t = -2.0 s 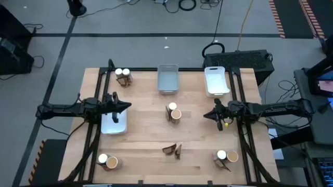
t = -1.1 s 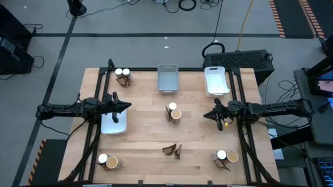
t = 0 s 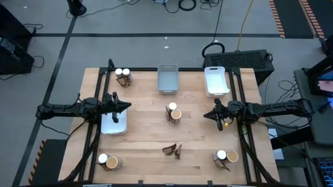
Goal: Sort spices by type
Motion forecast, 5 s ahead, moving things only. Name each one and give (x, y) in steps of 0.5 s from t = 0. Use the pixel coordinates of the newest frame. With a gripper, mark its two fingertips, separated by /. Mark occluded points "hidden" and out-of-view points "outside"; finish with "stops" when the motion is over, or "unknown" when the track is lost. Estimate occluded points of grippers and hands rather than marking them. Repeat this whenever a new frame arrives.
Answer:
robot's left gripper: (132, 105)/(132, 105) (132, 105)/(132, 105) (131, 101)/(131, 101) (128, 98)/(128, 98) (129, 90)/(130, 94) (128, 88)/(131, 96) (122, 83)/(125, 91) (124, 86)/(126, 94) (122, 87)/(125, 95) (125, 89)/(128, 97) (125, 89)/(128, 97)
robot's right gripper: (203, 116)/(203, 116) (202, 110)/(202, 110) (199, 95)/(199, 95) (177, 93)/(177, 93) (169, 93)/(169, 87) (168, 102)/(170, 93) (168, 98)/(170, 89) (168, 100)/(169, 90) (172, 112)/(176, 104) (173, 117)/(180, 110) (173, 116)/(179, 109)

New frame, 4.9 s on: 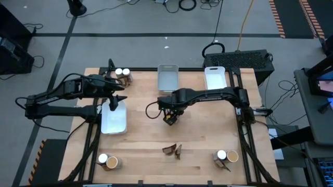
spice can with tan lid: (176, 116) (176, 116) (176, 116) (176, 116) (176, 116) (176, 116) (175, 116) (179, 109) (184, 99) (196, 77) (206, 62)
robot's right gripper: (172, 117)/(178, 110) (173, 116)/(179, 110) (173, 116)/(179, 109) (172, 116)/(179, 109) (171, 117)/(178, 109) (172, 119)/(180, 110) (173, 119)/(180, 111) (176, 118)/(181, 112) (187, 107)/(193, 100) (204, 72)/(212, 68) (213, 65)/(220, 59)

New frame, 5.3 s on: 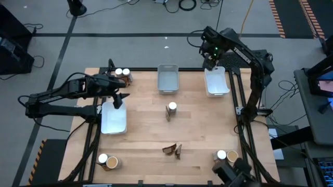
spice can with tan lid: (208, 61) (209, 67) (210, 70) (210, 73) stops
robot's left gripper: (127, 86)/(130, 94) (125, 83)/(130, 90) (126, 82)/(130, 89) (126, 82)/(130, 89) (126, 82)/(130, 89) (126, 83)/(131, 91) (130, 93)/(132, 101) (135, 94)/(135, 103) (144, 95)/(144, 104) (146, 100)/(145, 108) (146, 100)/(146, 107)
robot's right gripper: (211, 65)/(216, 59) (213, 71)/(217, 65) (210, 76)/(214, 70) (211, 78)/(215, 70) (217, 75)/(222, 67) (205, 89)/(211, 82) (198, 122)/(205, 114) (215, 154)/(225, 145) (227, 158)/(239, 152) (230, 157)/(240, 151) (228, 160)/(237, 152)

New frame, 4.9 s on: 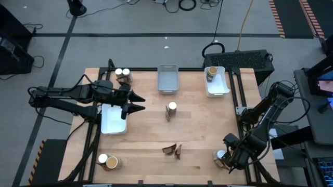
spice can with tan lid: (231, 157) (231, 157) hidden hidden (227, 141) (214, 123) (208, 98) (207, 72) (216, 69) (221, 68) (222, 75)
robot's left gripper: (146, 100)/(146, 108) (146, 99)/(146, 106) (145, 97)/(146, 105) (145, 96)/(146, 104) (145, 95)/(146, 103) (145, 95)/(146, 103) (146, 100)/(145, 109) (146, 89)/(147, 99) (146, 83)/(148, 92) stops
robot's right gripper: (229, 159)/(237, 152) (227, 160)/(236, 153) (228, 162)/(236, 157) (230, 160)/(237, 154) (228, 143)/(236, 139) (216, 127)/(222, 122) (208, 107)/(214, 102) (213, 76)/(217, 67) (224, 73)/(226, 64) (228, 72)/(230, 64) (226, 80)/(227, 72)

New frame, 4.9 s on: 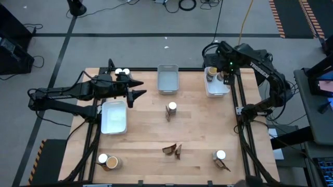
robot's right gripper: (227, 79)/(228, 71) (224, 83)/(224, 75) (223, 83)/(223, 75) (224, 85)/(223, 77) (227, 83)/(228, 74) (227, 80)/(229, 70) (221, 80)/(229, 75) (222, 82)/(231, 79) (223, 85)/(223, 85) (224, 84)/(224, 84) (221, 80)/(221, 80)

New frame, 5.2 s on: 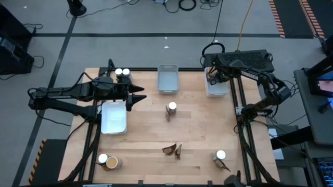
robot's left gripper: (145, 89)/(147, 96) (144, 89)/(146, 96) (138, 104)/(139, 111) (121, 139)/(122, 145) (109, 154)/(110, 162) (109, 151)/(107, 162) (116, 155)/(112, 166) (127, 156)/(124, 170) (135, 149)/(132, 163) (137, 146)/(134, 160) (128, 151)/(124, 165)
robot's right gripper: (221, 80)/(221, 80) (220, 81)/(220, 81) (205, 87)/(205, 87) (185, 98)/(185, 98) (178, 111)/(178, 111) (171, 132)/(171, 132) (175, 141)/(175, 141) (173, 135)/(173, 135) (174, 135)/(174, 135) (173, 131)/(173, 131) (172, 130)/(172, 130)

